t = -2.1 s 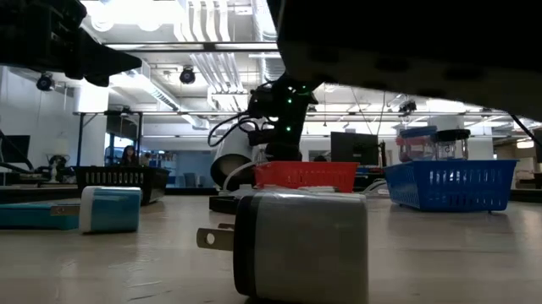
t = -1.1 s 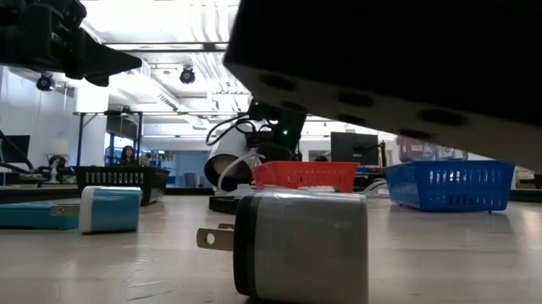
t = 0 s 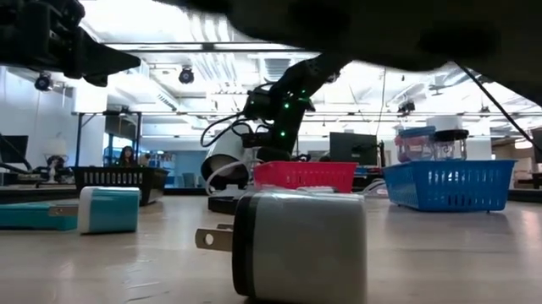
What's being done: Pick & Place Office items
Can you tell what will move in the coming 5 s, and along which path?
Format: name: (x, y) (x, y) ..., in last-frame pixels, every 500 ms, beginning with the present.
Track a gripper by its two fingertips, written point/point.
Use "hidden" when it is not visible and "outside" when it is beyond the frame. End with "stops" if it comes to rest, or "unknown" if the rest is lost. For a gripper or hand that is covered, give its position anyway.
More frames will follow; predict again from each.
robot's left gripper: (140, 62)/(140, 62) (141, 63)/(141, 63) (141, 63)/(141, 63) (141, 63)/(141, 63) (142, 67)/(142, 67) (156, 70)/(156, 70) (195, 85)/(195, 85) (263, 109)/(263, 109) (263, 166)/(263, 166) (258, 182)/(258, 182) (258, 193)/(258, 193)
robot's right gripper: (265, 191)/(266, 190) (264, 174)/(266, 175) (261, 177)/(262, 178) (256, 176)/(256, 176) (264, 120)/(264, 120) (306, 25)/(306, 25) (369, 7)/(369, 7) (374, 33)/(374, 33) (374, 40)/(374, 40) stops

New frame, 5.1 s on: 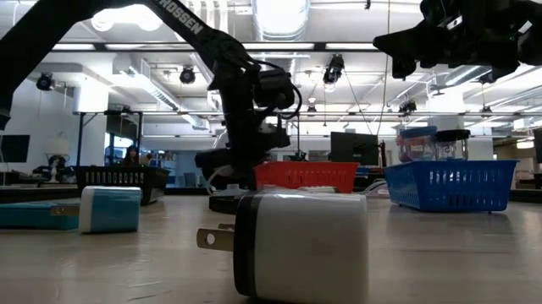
small grey box: hidden hidden hidden (212, 200) (212, 200) (214, 200) (214, 200) (207, 200) (200, 200) stops
robot's left gripper: (255, 195)/(255, 195) (232, 198)/(232, 198) (214, 201)/(214, 201) (214, 180)/(211, 180) (232, 174)/(218, 175) (235, 190)/(201, 204) (241, 193)/(198, 204) (233, 205)/(190, 214) (225, 205)/(195, 210) (227, 178)/(210, 175) (210, 193)/(206, 194)

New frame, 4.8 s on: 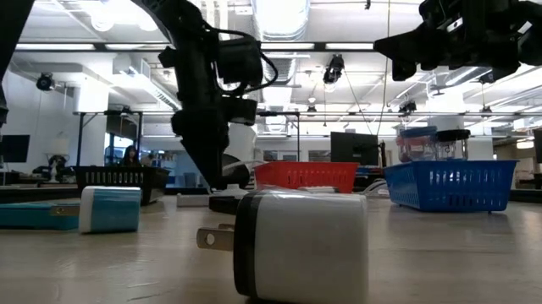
small grey box: (198, 200) (195, 198) (193, 195) (194, 182) (203, 115) (167, 45) (137, 50) (131, 59) (156, 52) (215, 37) (257, 78)
robot's left gripper: (219, 186)/(214, 187) (202, 201)/(197, 202) (201, 203)/(192, 202) (196, 203)/(194, 203) (219, 120)/(218, 119) (172, 34)/(170, 32) (147, 55)/(146, 53) (140, 57)/(138, 56) (146, 44)/(144, 42) (219, 30)/(219, 29) (289, 82)/(290, 81)

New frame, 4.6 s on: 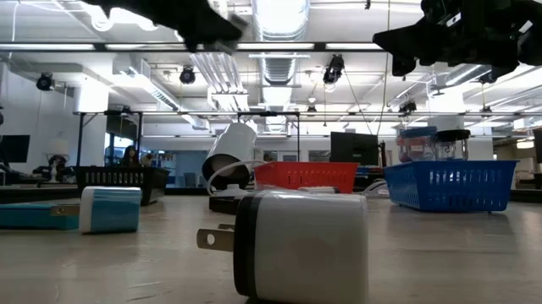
small grey box: (227, 34) (264, 89) (301, 144) (306, 169) hidden hidden hidden hidden hidden hidden hidden
robot's left gripper: (239, 37)/(240, 36) (296, 92)/(296, 91) (313, 151)/(313, 150) (313, 174)/(313, 173) (310, 158)/(311, 155) (242, 17)/(237, 6) (138, 12)/(137, 12) (130, 40)/(130, 40) (135, 53)/(134, 53) (135, 45)/(135, 45) (135, 45)/(135, 45)
robot's right gripper: (373, 38)/(373, 38) (373, 39)/(373, 39) (373, 41)/(373, 41) (373, 41)/(373, 41) (373, 41)/(373, 41) (373, 41)/(373, 41) (373, 41)/(373, 41) (371, 46)/(371, 46) (372, 64)/(372, 64) (373, 47)/(373, 47) (356, 37)/(355, 39)

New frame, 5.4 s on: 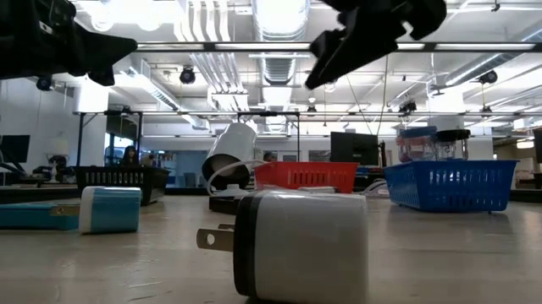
white power adapter: (318, 201) (318, 201) (319, 201) (318, 197) (311, 146) (297, 22) hidden (426, 1) (432, 6) (437, 12) (424, 4)
robot's left gripper: (135, 45)/(135, 45) (135, 45)/(135, 45) (135, 45)/(135, 45) (135, 45)/(135, 45) (135, 45)/(135, 45) (135, 45)/(135, 45) (135, 45)/(135, 45) (136, 46)/(136, 46) (136, 47)/(136, 47) (136, 48)/(136, 48) (152, 42)/(151, 41)
robot's right gripper: (325, 76)/(312, 83) (319, 141)/(296, 145) (332, 181)/(305, 183) (335, 215)/(315, 213) (320, 164)/(306, 167) outside/(302, 10) outside outside outside/(424, 7) (434, 11)/(425, 19) outside

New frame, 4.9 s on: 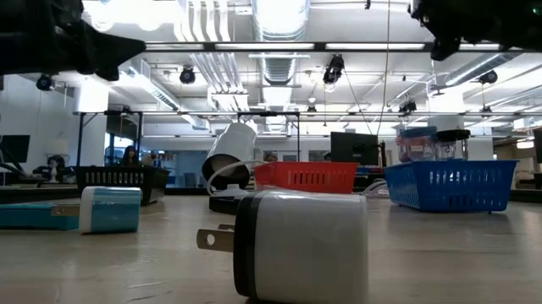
robot's left gripper: (145, 46)/(144, 46) outside outside outside outside outside outside outside outside outside outside
robot's right gripper: outside/(411, 8) outside outside outside outside outside outside outside outside outside outside

